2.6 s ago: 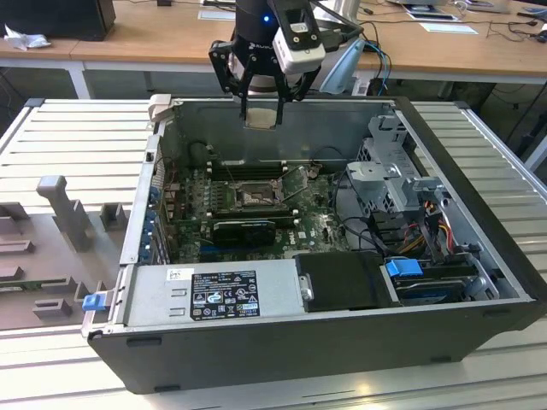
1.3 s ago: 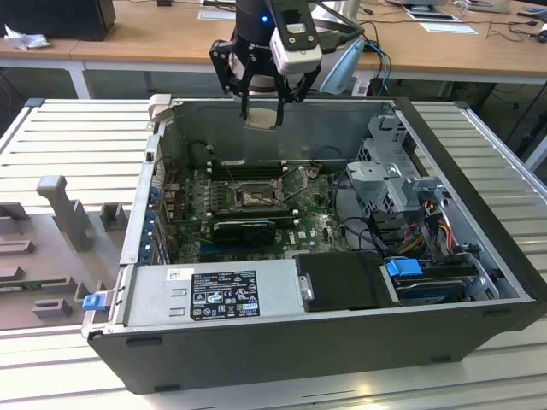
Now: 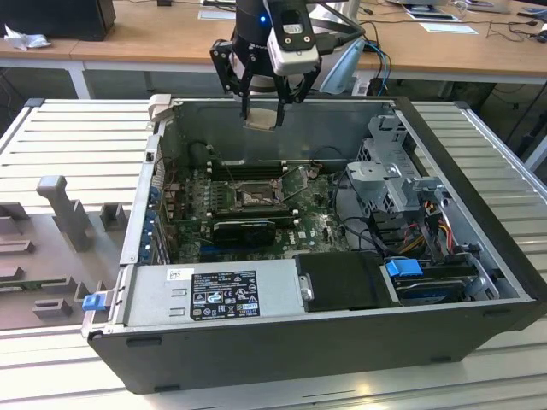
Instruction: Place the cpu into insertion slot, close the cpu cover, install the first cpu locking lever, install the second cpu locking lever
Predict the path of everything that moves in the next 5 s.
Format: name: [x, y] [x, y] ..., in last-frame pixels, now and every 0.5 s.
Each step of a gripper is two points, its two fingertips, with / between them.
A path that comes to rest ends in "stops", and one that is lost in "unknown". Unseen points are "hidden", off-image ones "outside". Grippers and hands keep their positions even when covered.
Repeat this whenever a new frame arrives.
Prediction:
silver CPU chip: [261, 120] [261, 120] [261, 120] [261, 121] [262, 122] [262, 123] [262, 124] [263, 127] [264, 129] stops
gripper: [277, 123]/[248, 118] [277, 124]/[248, 118] [277, 124]/[249, 118] [278, 125]/[250, 118] [278, 126]/[251, 118] [279, 128]/[252, 119] [279, 131]/[254, 120] [279, 134]/[255, 123] [279, 136]/[255, 125] [279, 138]/[256, 125] [278, 141]/[259, 127]

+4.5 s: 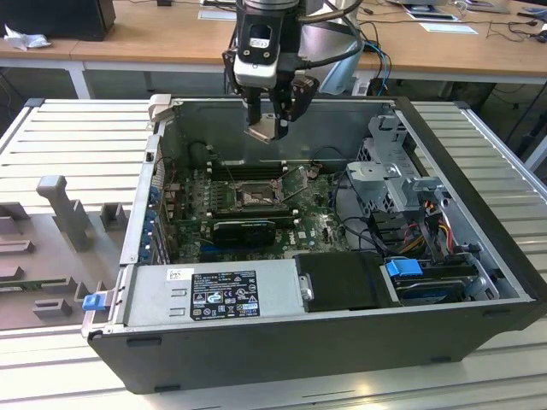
silver CPU chip: [264, 130] [264, 132] [264, 135] [264, 136] [265, 138] [265, 139] [265, 143] [266, 147] [267, 151] [266, 158] [266, 160]
gripper: [279, 138]/[256, 125] [278, 141]/[259, 127] [276, 143]/[258, 129] [275, 146]/[259, 130] [274, 147]/[260, 131] [273, 149]/[262, 132] [273, 153]/[263, 136] [272, 158]/[264, 140] [271, 162]/[265, 144] [269, 169]/[265, 151] [269, 170]/[265, 152]

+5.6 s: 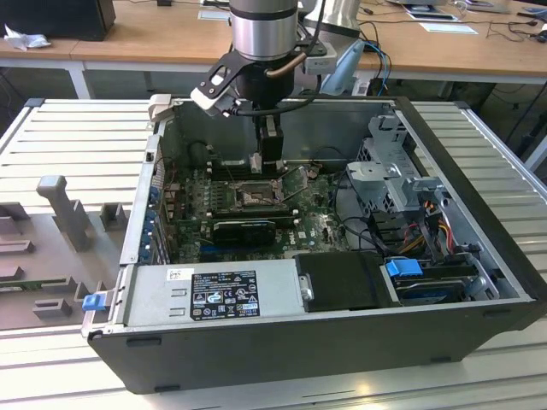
silver CPU chip: [266, 163] [266, 165] [266, 167] [265, 172] [264, 175] [262, 178] [261, 181] [259, 184] [258, 188] [257, 192] [257, 194]
gripper: [268, 173]/[265, 155] [268, 175]/[265, 157] [268, 177]/[265, 160] [267, 182]/[264, 164] [267, 188]/[264, 170] [266, 192]/[264, 174] [265, 192]/[263, 175] [260, 194]/[258, 177] [259, 199]/[257, 181] [258, 201]/[256, 184] [258, 203]/[256, 186]

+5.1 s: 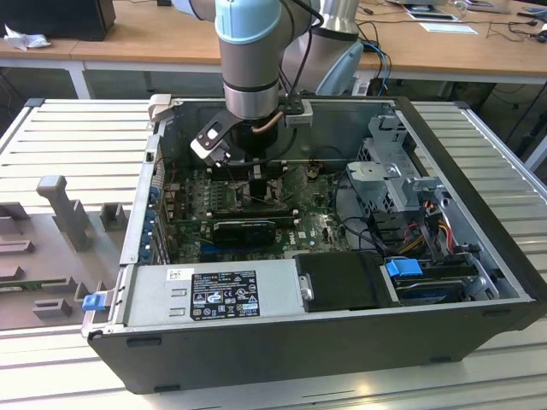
gripper: [258, 203]/[256, 186] [258, 204]/[256, 187] [258, 205]/[256, 185] [258, 203]/[256, 183] [258, 199]/[256, 185] [257, 191]/[257, 191] [257, 189]/[257, 189] stops

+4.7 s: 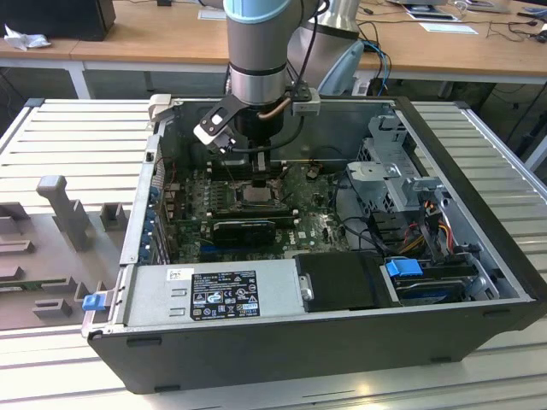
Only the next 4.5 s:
gripper: [259, 187]/[259, 187] [259, 186]/[259, 186] [260, 183]/[259, 183] [260, 182]/[260, 182] [260, 182]/[260, 182] [260, 181]/[260, 181] [260, 175]/[260, 175] [261, 171]/[261, 170] stops

